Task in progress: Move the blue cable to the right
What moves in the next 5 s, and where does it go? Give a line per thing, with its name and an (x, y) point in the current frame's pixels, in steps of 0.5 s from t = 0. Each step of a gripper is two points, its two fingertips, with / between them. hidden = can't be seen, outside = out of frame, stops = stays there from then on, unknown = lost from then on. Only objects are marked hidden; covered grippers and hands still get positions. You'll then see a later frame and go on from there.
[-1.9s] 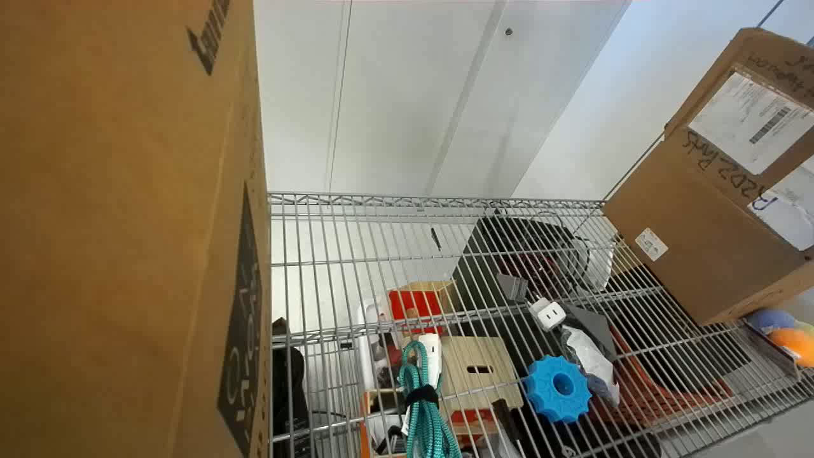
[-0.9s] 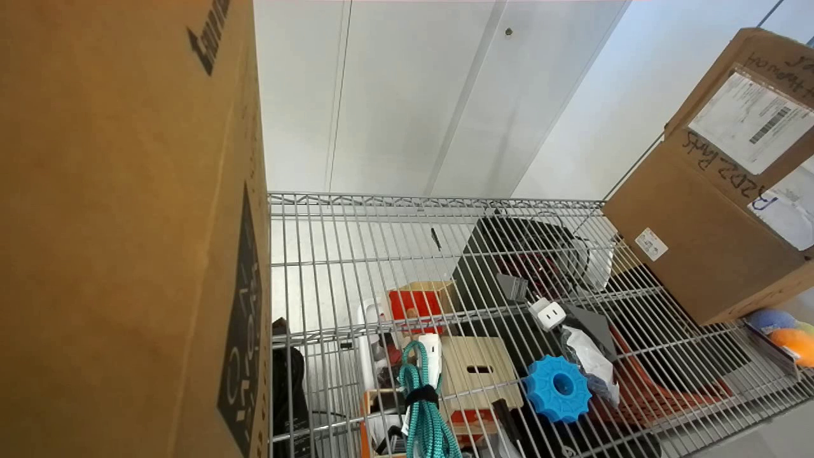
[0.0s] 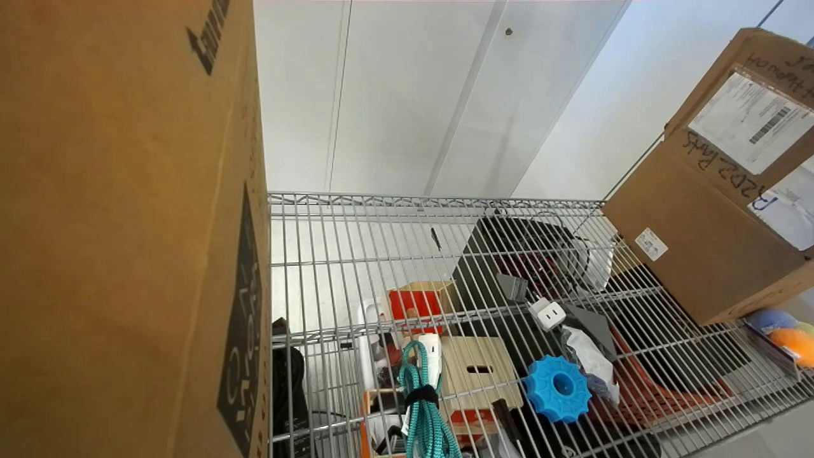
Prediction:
blue coiled cable: (426, 406) (426, 406) (426, 406) (426, 406) (426, 406) (426, 406) (426, 406) (426, 406) (426, 406) (424, 412) (427, 427)
gripper: outside (729, 331)/(714, 375) (597, 304)/(582, 351) (554, 297)/(545, 348) (556, 295)/(547, 345) (553, 296)/(543, 346) (511, 307)/(480, 346) (458, 306)/(411, 334) (426, 329)/(369, 353) (417, 346)/(356, 371) (422, 375)/(352, 400)

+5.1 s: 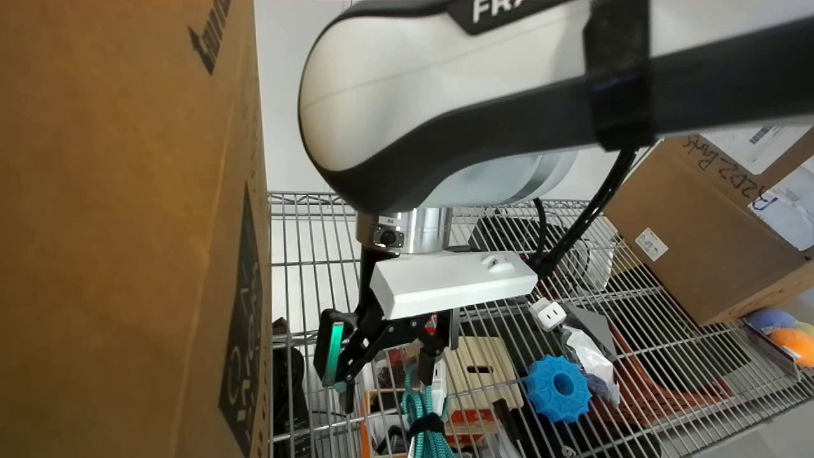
blue coiled cable: (427, 429) (427, 430) (427, 430) (427, 429) (427, 423) (436, 405) (471, 372) (548, 381) (648, 384) (711, 365) (698, 313)
gripper: (423, 380)/(351, 405) (432, 395)/(354, 417) (454, 430)/(376, 455) (451, 425)/(390, 440) (439, 423)/(403, 432) (429, 396)/(405, 402) (459, 357)/(442, 359) (533, 377)/(515, 377) (638, 369)/(619, 367) (709, 357)/(687, 353) (685, 291)/(666, 290)

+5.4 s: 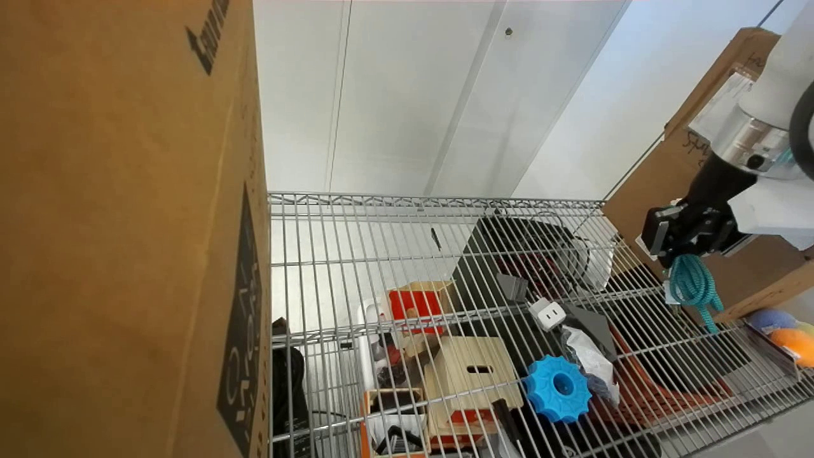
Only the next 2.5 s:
blue coiled cable: (687, 271) (644, 257) (598, 258) (570, 263) stops
gripper: (678, 265)/(661, 264) (634, 249)/(620, 251) (589, 253)/(578, 255) (570, 257)/(550, 262) (581, 234)/(544, 243) (539, 217)/(502, 227)

